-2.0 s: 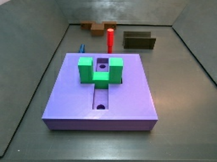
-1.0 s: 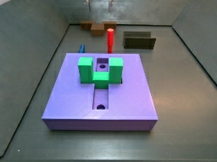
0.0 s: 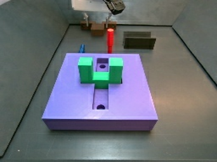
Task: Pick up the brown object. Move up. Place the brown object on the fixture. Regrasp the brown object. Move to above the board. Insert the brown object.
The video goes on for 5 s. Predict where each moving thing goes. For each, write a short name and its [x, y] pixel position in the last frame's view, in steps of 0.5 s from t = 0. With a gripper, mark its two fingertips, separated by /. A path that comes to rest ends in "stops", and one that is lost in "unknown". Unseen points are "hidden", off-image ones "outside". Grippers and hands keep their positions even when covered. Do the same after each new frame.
brown T-shaped block: [98, 28] [98, 28] [98, 28] [97, 28] [97, 27] [96, 27] [98, 26] [98, 25] [103, 20] [108, 16] [119, 15]
gripper: [106, 26]/[88, 25] [105, 29]/[88, 28] [105, 31]/[88, 31] [105, 32]/[88, 32] [99, 33]/[92, 32] [99, 32]/[91, 31] [101, 31]/[93, 30] [101, 28]/[93, 28] [101, 20]/[93, 20] [112, 19]/[103, 18] [123, 15]/[114, 15]

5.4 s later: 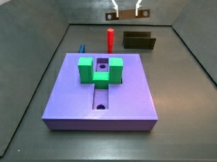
brown T-shaped block: [127, 15] [136, 18] [144, 21] [143, 28] [142, 33] [140, 34] [138, 34] stops
gripper: [131, 15]/[122, 16] [142, 17]/[132, 18] [151, 19]/[140, 20] [153, 26]/[142, 27] [148, 32]/[138, 33] [147, 32]/[137, 33] [153, 33]/[130, 34] [157, 20]/[134, 22] [157, 18]/[134, 19] [157, 17]/[134, 18] [154, 16]/[130, 17]

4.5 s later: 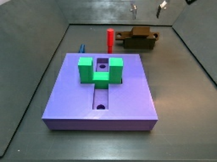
gripper: [157, 17]/[134, 18] [154, 16]/[130, 17] [156, 17]/[132, 18] [151, 27]/[128, 27] [152, 32]/[130, 31] [146, 33]/[137, 32] [145, 32]/[135, 31] [144, 33]/[135, 32] [145, 32]/[136, 31] outside outside

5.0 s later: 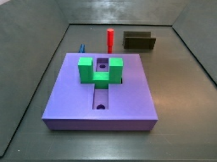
brown T-shaped block: hidden hidden hidden hidden hidden [110, 12] [106, 28] [106, 42] [102, 49] [95, 55] [94, 64]
gripper: outside outside outside outside outside outside [112, 6]/[101, 1] [107, 27]/[102, 19] [105, 35]/[106, 27] [95, 39]/[98, 31] [96, 47]/[98, 38]

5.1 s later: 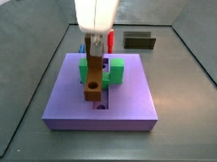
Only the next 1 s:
brown T-shaped block: [95, 66] [99, 68] [98, 75]
gripper: [96, 50]/[98, 41] [101, 52]/[102, 43] [100, 60]/[101, 51]

